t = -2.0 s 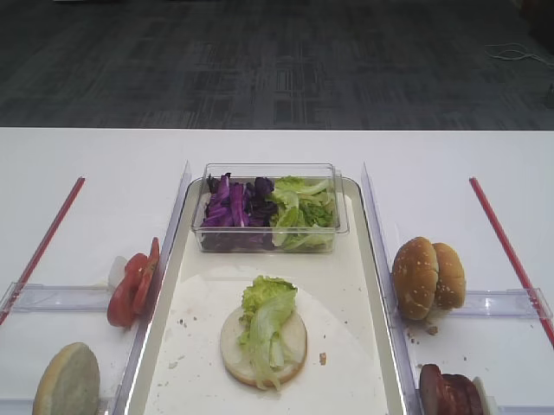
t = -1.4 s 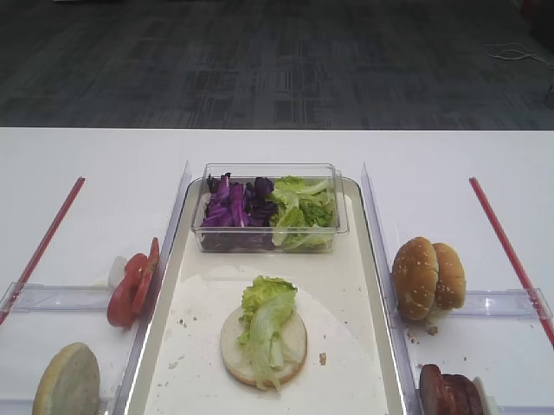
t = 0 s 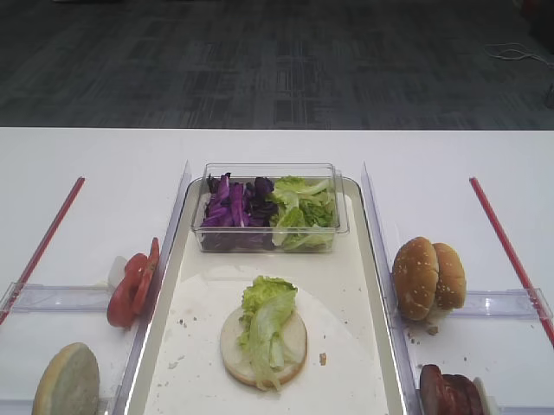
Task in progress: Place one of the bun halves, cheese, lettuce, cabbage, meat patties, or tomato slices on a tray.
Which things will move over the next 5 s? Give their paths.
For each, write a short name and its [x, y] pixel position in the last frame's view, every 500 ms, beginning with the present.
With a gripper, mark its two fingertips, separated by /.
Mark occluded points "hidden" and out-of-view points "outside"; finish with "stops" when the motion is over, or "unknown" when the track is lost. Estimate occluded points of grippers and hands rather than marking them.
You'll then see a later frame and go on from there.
robot's right gripper: outside outside outside outside outside [507, 388]/outside [417, 383]/[468, 383] [402, 385]/[452, 385] [391, 385]/[438, 387] [388, 401]/[434, 403] [402, 404]/[435, 403]

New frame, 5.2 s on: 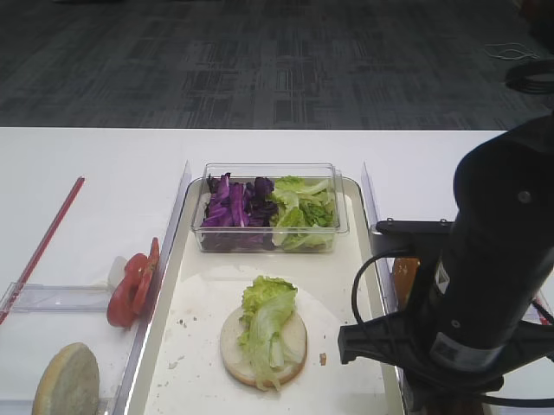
round pink meat slice: hidden hidden hidden [406, 381] [373, 364] [301, 340] [256, 328] [246, 314] [250, 321] [254, 328] [256, 330]
robot's right gripper: [410, 404]/[434, 403] [419, 404]/[431, 403] [423, 404]/[435, 404] [410, 371]/[422, 371] [364, 353]/[375, 353] [296, 334]/[306, 335] [250, 312]/[258, 315] [245, 305]/[252, 309] [249, 317]/[256, 321] [255, 317]/[264, 322] [245, 314]/[274, 328]

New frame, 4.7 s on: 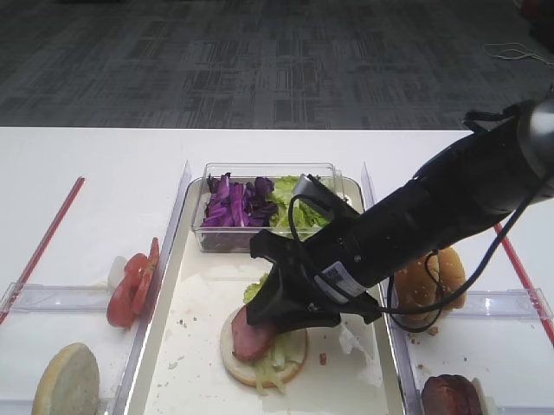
robot's right gripper: [251, 316]/[270, 325] [247, 307]/[276, 321] [262, 298]/[294, 308] [301, 265]/[336, 268] [363, 213]/[402, 209] [378, 201]/[417, 197] [458, 176]/[499, 176] [476, 173]/[516, 173] [497, 182]/[538, 183] outside outside

